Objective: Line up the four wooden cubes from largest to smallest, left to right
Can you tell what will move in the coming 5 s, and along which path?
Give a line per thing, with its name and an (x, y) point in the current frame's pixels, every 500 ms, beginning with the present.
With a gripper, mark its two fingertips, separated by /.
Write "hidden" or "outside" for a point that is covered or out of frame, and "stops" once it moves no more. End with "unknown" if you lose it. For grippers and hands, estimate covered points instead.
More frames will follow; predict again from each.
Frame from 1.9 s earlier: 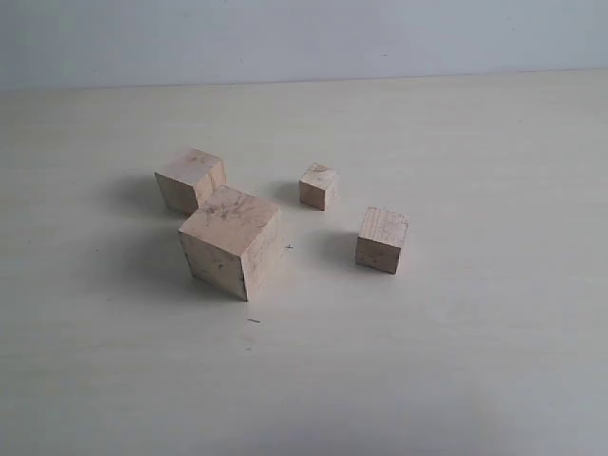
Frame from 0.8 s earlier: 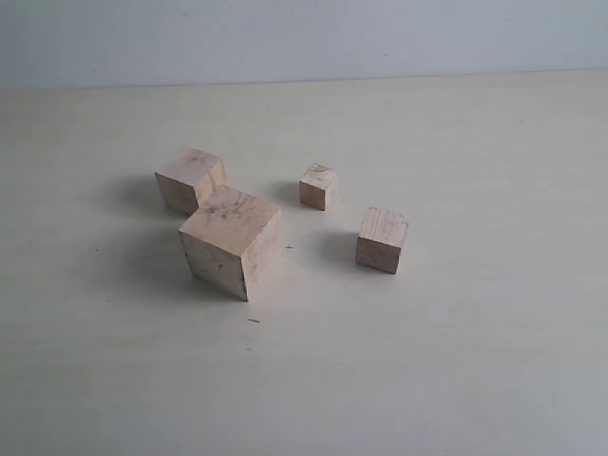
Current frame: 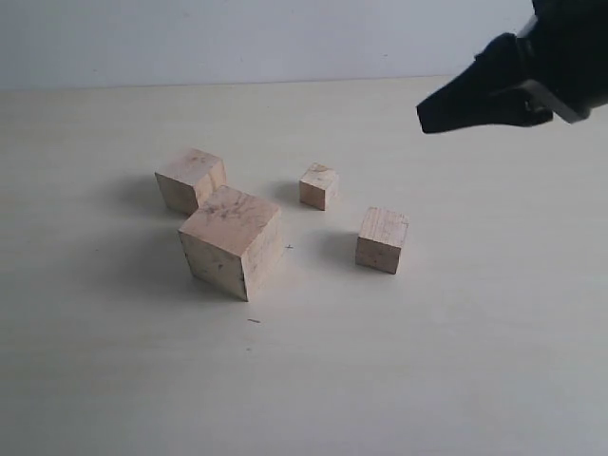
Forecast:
largest wooden cube: (231, 242) (231, 242) (231, 242) (231, 243) (231, 248) (219, 248) (213, 251) (212, 254) (211, 254) (199, 256) (153, 255)
robot's right gripper: (422, 119)/(423, 119) (291, 188)/(321, 162) (223, 212)/(277, 158) (208, 231)/(257, 166) (205, 242)/(257, 184) (193, 257)/(251, 206) (191, 249)/(249, 195) (189, 261)/(230, 193) (202, 293)/(241, 227) (206, 287)/(238, 233) (149, 216)/(179, 166)

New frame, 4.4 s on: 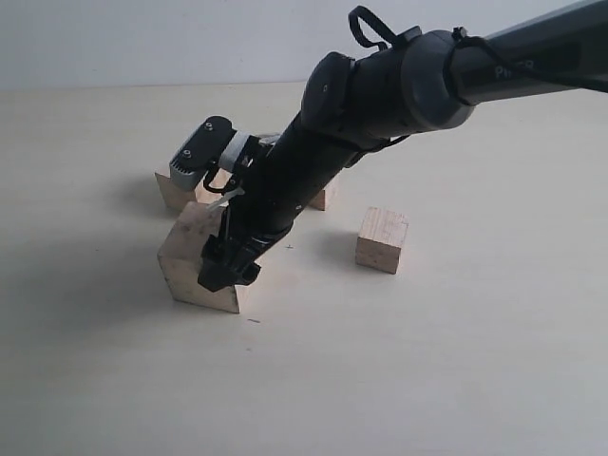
largest wooden cube: (208, 256) (162, 255) (116, 254) (85, 249) (103, 242) (106, 245) (114, 241) (120, 242) (124, 242) stops
robot's right gripper: (206, 285)/(238, 232) (167, 234)/(199, 183) (66, 272)/(82, 210) (80, 267)/(96, 210) (102, 261)/(118, 207) (107, 265)/(127, 214) (120, 264)/(138, 212) (133, 274)/(151, 219) (136, 247)/(156, 185) (111, 226)/(137, 163) (137, 130)/(193, 84)

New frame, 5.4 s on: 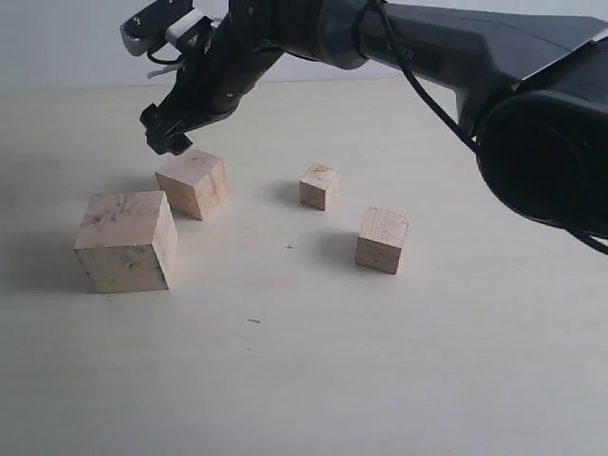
second-largest wooden cube: (192, 183) (192, 183) (192, 183) (193, 183) (204, 183) (229, 209) (222, 222) (213, 233) (199, 243) stops
robot's right gripper: (156, 144)/(208, 101) (164, 162)/(212, 122) (160, 179)/(206, 141) (164, 187)/(209, 150) (187, 186)/(217, 160) (233, 221)/(241, 186) (215, 227)/(217, 192) (225, 241)/(234, 207) (204, 248)/(212, 207) (200, 257)/(207, 217) (207, 270)/(215, 220)

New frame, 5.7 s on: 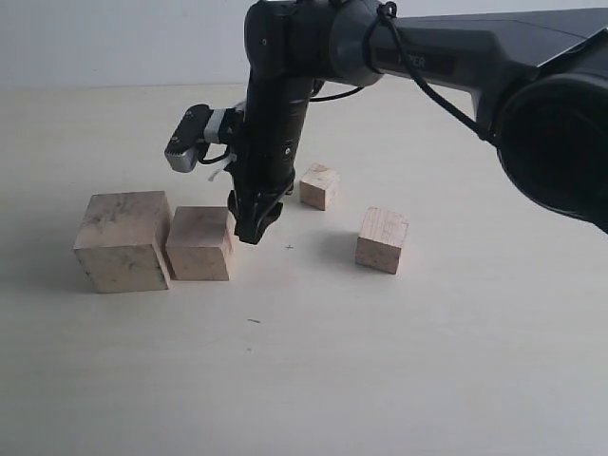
robot's right gripper: (248, 242)/(256, 217) (230, 235)/(240, 210) (229, 237)/(239, 212) (229, 246)/(240, 222) (225, 248)/(236, 224) (241, 193)/(247, 182) (348, 202)/(357, 190) (360, 243)/(383, 196) (376, 240)/(399, 195) (366, 241)/(388, 197) (370, 253)/(391, 209)

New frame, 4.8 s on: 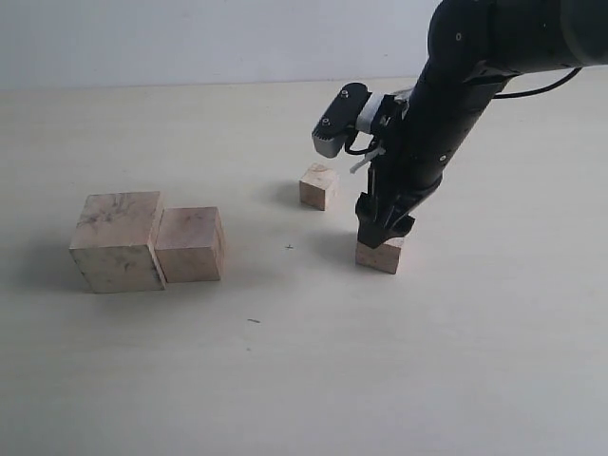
second-smallest wooden cube: (382, 239) (382, 239) (377, 244) (336, 220) (301, 230) (265, 240) (249, 244) (245, 244) (241, 244) stops
robot's right gripper: (367, 242)/(388, 198) (370, 251)/(391, 207) (375, 262)/(391, 227) (335, 239)/(352, 207) (299, 228)/(300, 194) (270, 255)/(268, 220) (256, 264)/(254, 228) (246, 263)/(248, 222) (244, 249)/(250, 206) (276, 228)/(285, 186) (269, 242)/(280, 203)

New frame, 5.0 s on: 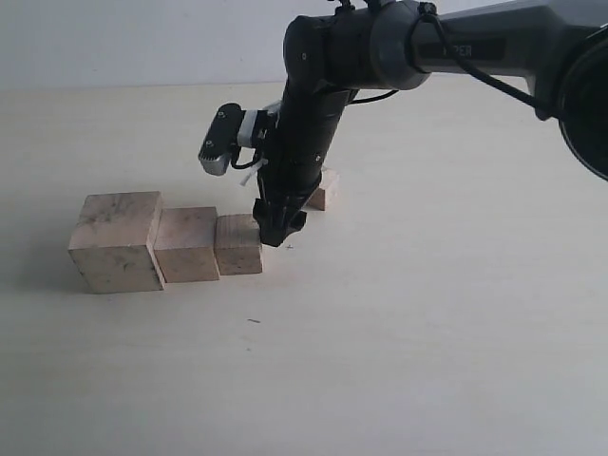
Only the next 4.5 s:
smallest wooden cube: (319, 186) (319, 186) (319, 186) (319, 186) (319, 186) (319, 186) (318, 198) (310, 212) (295, 223) (289, 226)
robot's right gripper: (269, 242)/(280, 203) (277, 238)/(288, 198) (301, 188)/(320, 152) (307, 163)/(336, 133) (302, 187)/(327, 155) (315, 191)/(341, 162) (313, 203)/(333, 183) (308, 235)/(313, 212) (302, 239)/(304, 214) (299, 241)/(295, 214)

